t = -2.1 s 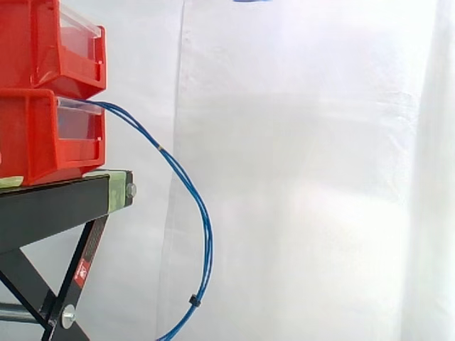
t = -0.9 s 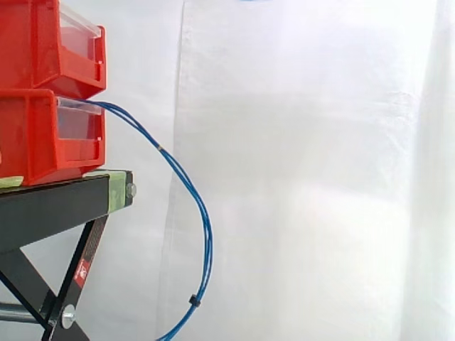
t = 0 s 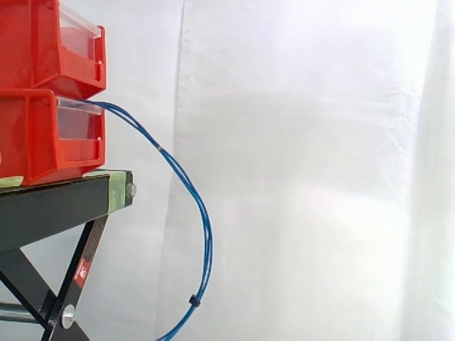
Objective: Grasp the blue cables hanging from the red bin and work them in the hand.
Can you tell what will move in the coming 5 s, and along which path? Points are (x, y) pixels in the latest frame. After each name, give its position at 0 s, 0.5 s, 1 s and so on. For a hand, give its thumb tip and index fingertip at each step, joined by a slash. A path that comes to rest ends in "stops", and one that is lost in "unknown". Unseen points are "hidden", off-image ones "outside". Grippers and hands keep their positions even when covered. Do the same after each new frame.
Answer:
blue cable bundle: (200, 204) (200, 204) (200, 204) (200, 204) (200, 204) (200, 204) (200, 204) (200, 204) (200, 204) (196, 207) (183, 213)
five-fingered robot hand: outside outside (238, 0)/(173, 20) (300, 41)/(233, 131) (337, 63)/(265, 189) (336, 58)/(255, 167) (314, 85)/(233, 185) (300, 97)/(218, 190) (273, 83)/(187, 172) (245, 87)/(162, 175) (216, 108)/(128, 199)

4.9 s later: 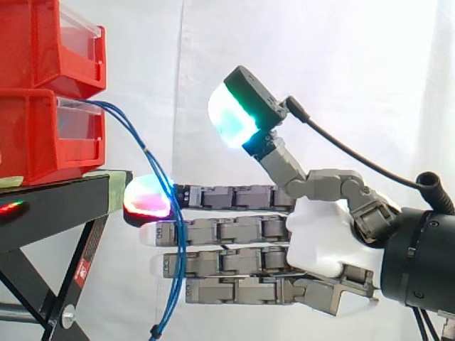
blue cable bundle: (178, 215) (200, 208) (221, 202) (237, 197) (230, 199) (226, 202) (237, 190) (250, 172) (256, 168) (260, 167) (264, 166)
five-fingered robot hand: (217, 108)/(129, 198) (213, 107)/(123, 204) (210, 106)/(117, 210) (203, 108)/(111, 215) (183, 123)/(109, 216) (173, 137)/(109, 220) (183, 118)/(122, 195) (194, 98)/(141, 171) (198, 98)/(151, 168) (202, 103)/(158, 169) (205, 108)/(166, 170)

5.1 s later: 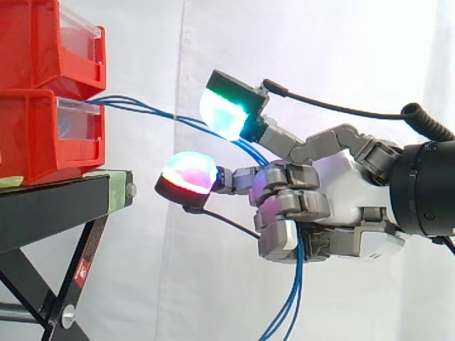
blue cable bundle: (264, 166) (265, 168) (265, 168) (265, 168) (265, 168) (265, 168) (265, 168) (266, 168) (274, 160) (264, 138) (253, 116)
five-fingered robot hand: (206, 109)/(168, 170) (203, 111)/(166, 173) (203, 111)/(166, 173) (203, 111)/(166, 173) (203, 111)/(166, 173) (203, 111)/(166, 173) (203, 111)/(166, 173) (204, 113)/(167, 175) (206, 120)/(185, 171) (190, 99)/(174, 148) (175, 74)/(161, 126)

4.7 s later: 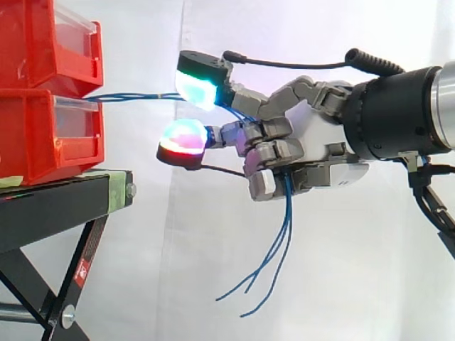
blue cable bundle: (257, 128) (250, 108) (272, 86) (275, 80) (271, 77) (268, 77) (267, 77) (265, 77) (262, 79) (259, 81) (255, 86)
five-fingered robot hand: (181, 87)/(165, 137) (172, 65)/(158, 118) (192, 41)/(179, 92) (195, 42)/(186, 82) (189, 33)/(181, 76) (185, 32)/(181, 75) (183, 33)/(182, 76) (179, 34)/(179, 76) (174, 35)/(174, 74) (168, 39)/(168, 76) (157, 55)/(156, 89)

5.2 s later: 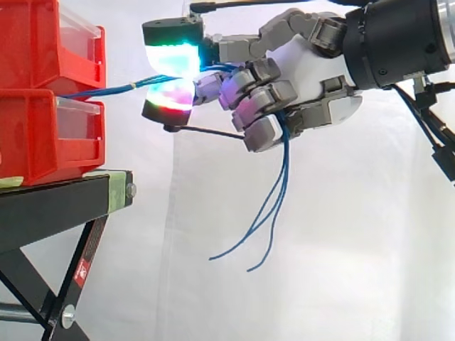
blue cable bundle: (254, 88) (249, 85) (246, 83) (247, 82) (248, 82) (248, 82) (244, 83) (243, 88) (242, 90) (238, 86) (237, 84)
five-fingered robot hand: (153, 61)/(151, 94) (148, 52)/(137, 94) (146, 46)/(131, 93) (147, 47)/(135, 91) (148, 48)/(139, 90) (147, 49)/(137, 92) (139, 48)/(125, 96) (133, 56)/(119, 99) (130, 67)/(118, 102) (125, 65)/(112, 98) (123, 59)/(110, 94)

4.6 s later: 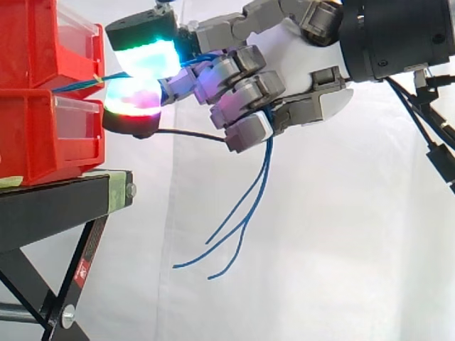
blue cable bundle: (237, 85) (236, 84) (235, 82) (234, 81) (234, 81) (233, 81) (230, 75) (227, 68) (229, 67) stops
five-fingered robot hand: (124, 64)/(111, 97) (123, 58)/(110, 94) (121, 52)/(108, 90) (120, 49)/(107, 87) (121, 54)/(106, 90) (122, 60)/(104, 93) (118, 54)/(100, 86) (112, 43)/(95, 75) (108, 36)/(94, 71) (105, 29)/(92, 67) (105, 29)/(91, 66)

